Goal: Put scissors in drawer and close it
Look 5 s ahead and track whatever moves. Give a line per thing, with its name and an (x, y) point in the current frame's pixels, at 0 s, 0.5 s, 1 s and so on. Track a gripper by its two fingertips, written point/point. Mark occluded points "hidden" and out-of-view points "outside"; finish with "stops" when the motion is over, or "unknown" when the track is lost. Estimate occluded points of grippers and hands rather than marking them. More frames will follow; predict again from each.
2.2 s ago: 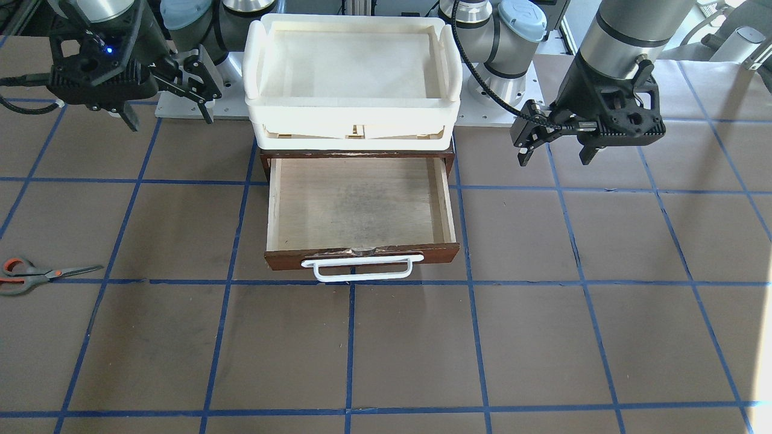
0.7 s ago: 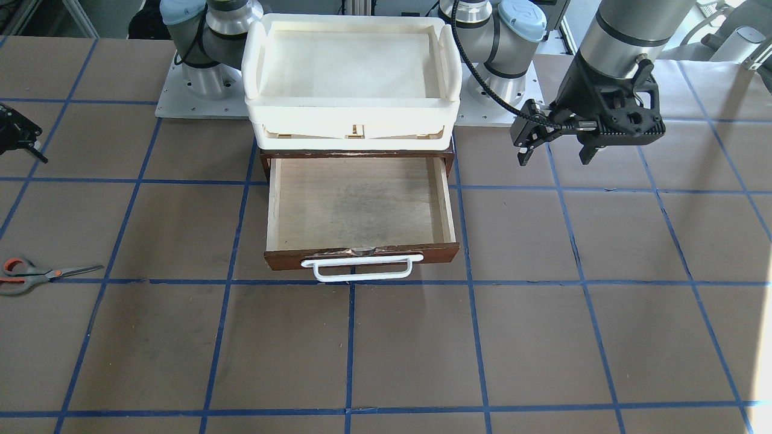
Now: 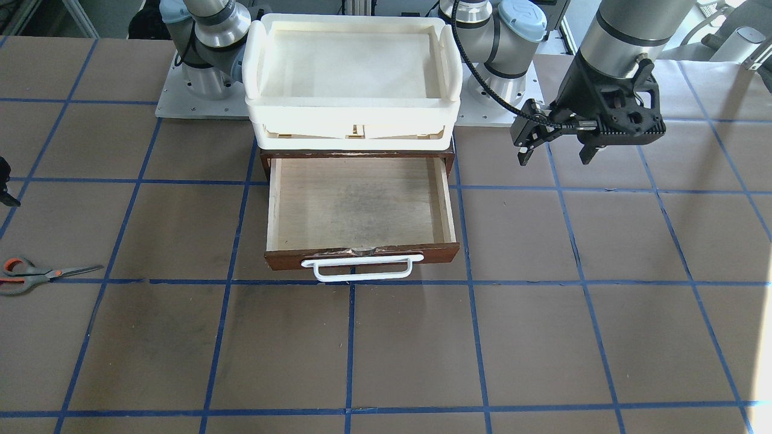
orange and grey scissors: (39, 275) (39, 275) (39, 275) (39, 275) (39, 275) (39, 275) (37, 274) (35, 274) hidden hidden (96, 229)
robot's right gripper: (24, 208)/(3, 251) (45, 227)/(32, 267) (52, 237)/(40, 276) (52, 250)/(39, 288) (56, 252)/(44, 290) (58, 258)/(49, 286) (57, 260)/(50, 283) (52, 267)/(47, 280) (25, 269)/(20, 283) outside (52, 240)/(45, 257)

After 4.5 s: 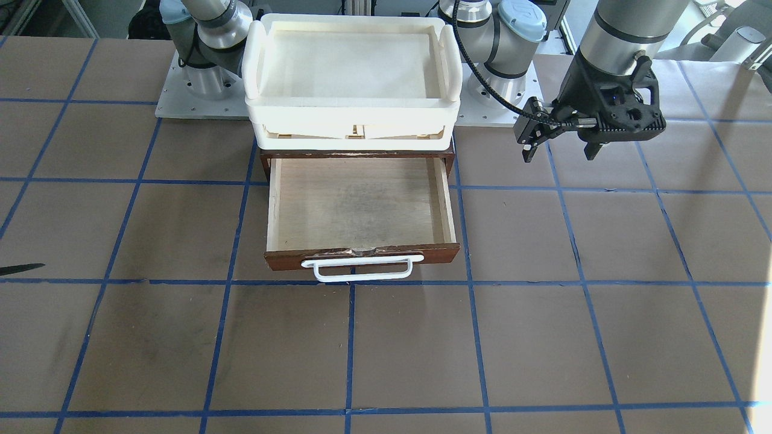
orange and grey scissors: hidden (96, 229) (186, 219) (278, 212) (327, 212) (358, 212) stops
robot's right gripper: outside (53, 239)/(47, 256) (197, 210)/(193, 227) (312, 198)/(312, 213) (354, 205)/(356, 219) (362, 208)/(362, 222) (361, 206)/(361, 220) (360, 205)/(359, 219) (361, 205)/(361, 219) (367, 208)/(367, 222) (366, 208)/(366, 222)

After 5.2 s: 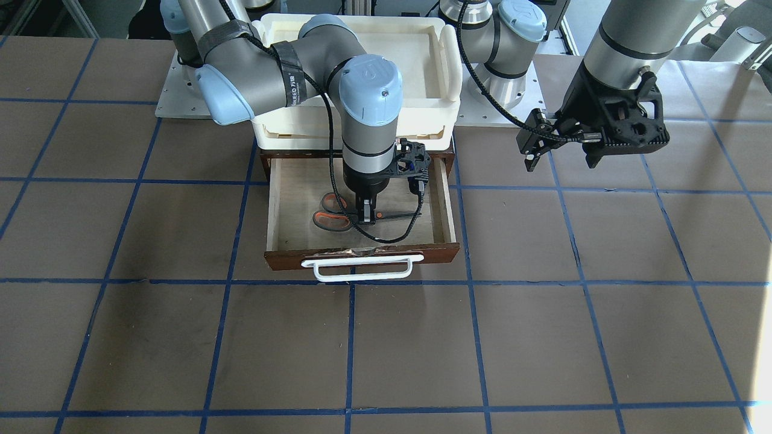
robot's left gripper: (588, 162)/(532, 166) (587, 159)/(531, 162) (587, 155)/(530, 158) (587, 153)/(531, 157) (588, 151)/(531, 155) (586, 153)/(530, 156) (587, 154)/(530, 157) (585, 177)/(528, 181) (563, 232)/(505, 238) (490, 290)/(436, 298) (437, 304)/(386, 311)
robot's right gripper: (367, 208)/(367, 222) (367, 210)/(367, 224) (368, 205)/(368, 225) (368, 188)/(367, 220) (337, 167)/(328, 209) (289, 144)/(252, 181) (238, 126)/(176, 146) (212, 134)/(144, 138) (210, 138)/(143, 139) stops

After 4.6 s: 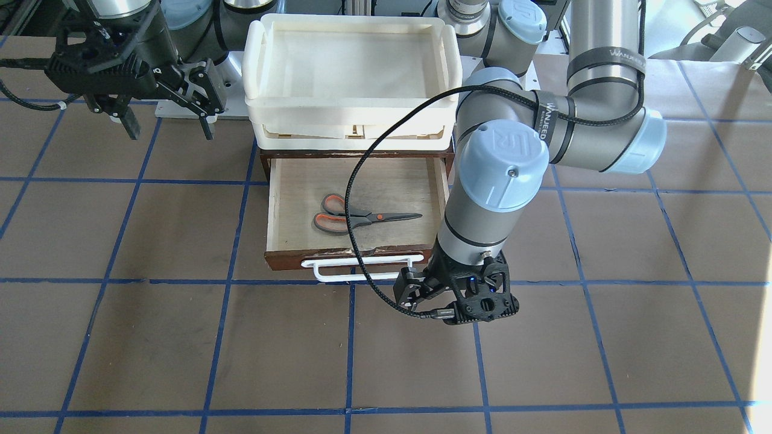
orange and grey scissors: (359, 217) (359, 217) (359, 217) (360, 213) (360, 207) (361, 201) (361, 192) (361, 182) (361, 172) hidden hidden
wooden drawer with white handle: (361, 215) (361, 215) (361, 215) (361, 210) (361, 205) (361, 199) (361, 191) (360, 184) (360, 176) (359, 171) (359, 167)
robot's left gripper: (470, 297)/(417, 306) (430, 302)/(380, 309) (416, 287)/(368, 293) (417, 272)/(370, 278) (416, 263)/(368, 271) (417, 253)/(370, 262) (419, 241)/(373, 252) (420, 227)/(374, 239) (416, 215)/(371, 227) (415, 199)/(371, 211) (412, 192)/(369, 203)
robot's right gripper: (210, 139)/(143, 139) (210, 141)/(144, 141) (213, 142)/(147, 142) (214, 142)/(148, 142) (213, 139)/(147, 140) (216, 142)/(150, 144) (217, 148)/(151, 150) (219, 161)/(154, 163) (219, 159)/(153, 161) (219, 169)/(154, 171) (220, 172)/(156, 174)

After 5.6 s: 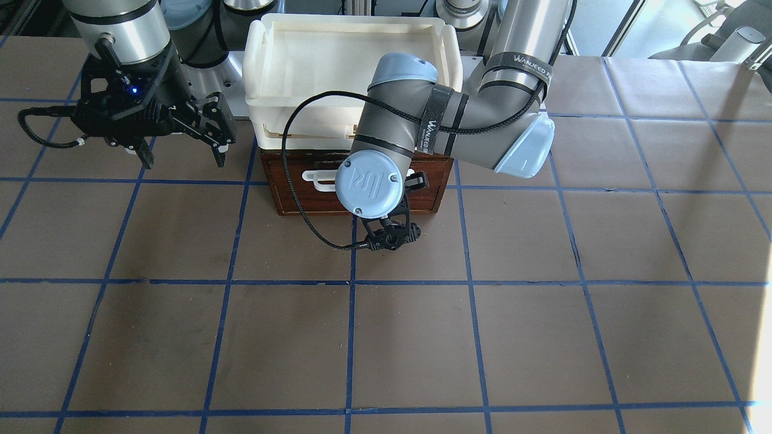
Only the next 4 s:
robot's left gripper: (413, 182)/(370, 194) (413, 181)/(370, 192) (424, 218)/(376, 231) (508, 243)/(451, 252) (588, 237)/(528, 245) (604, 211)/(544, 220) (597, 187)/(538, 196) (593, 181)/(535, 189) (592, 182)/(534, 190)

